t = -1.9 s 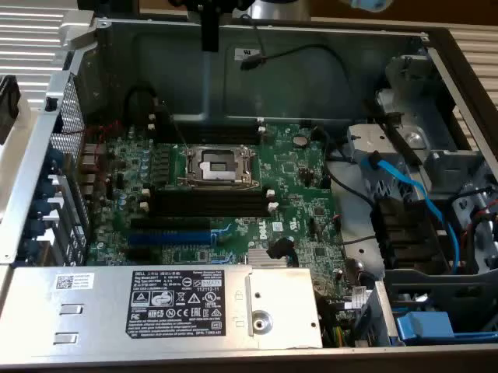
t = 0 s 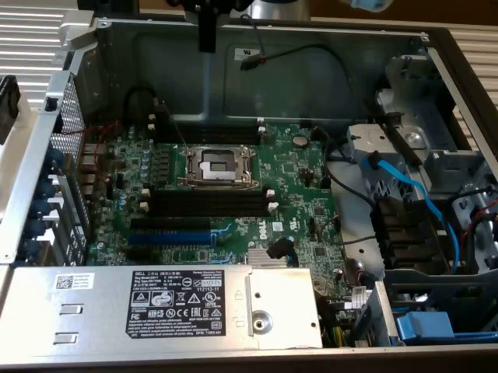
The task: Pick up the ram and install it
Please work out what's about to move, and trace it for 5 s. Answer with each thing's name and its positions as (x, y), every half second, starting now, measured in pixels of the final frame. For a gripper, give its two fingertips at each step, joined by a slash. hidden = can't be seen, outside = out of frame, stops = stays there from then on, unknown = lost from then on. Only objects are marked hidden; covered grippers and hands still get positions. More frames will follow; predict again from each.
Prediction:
gripper: (205, 52)/(205, 52) (202, 52)/(202, 52) (198, 52)/(198, 52) (193, 52)/(193, 52) (177, 52)/(177, 52) (151, 51)/(151, 51) (126, 50)/(126, 50) (102, 47)/(101, 47) (80, 44)/(79, 44) (64, 42)/(64, 42) (52, 40)/(51, 40)

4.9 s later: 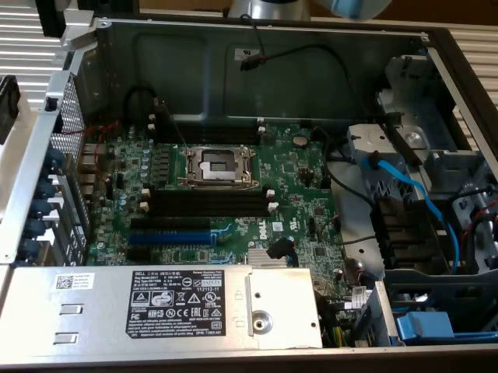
gripper: (56, 41)/(56, 41) (30, 40)/(30, 40) (4, 39)/(4, 39) outside outside outside outside outside outside outside outside

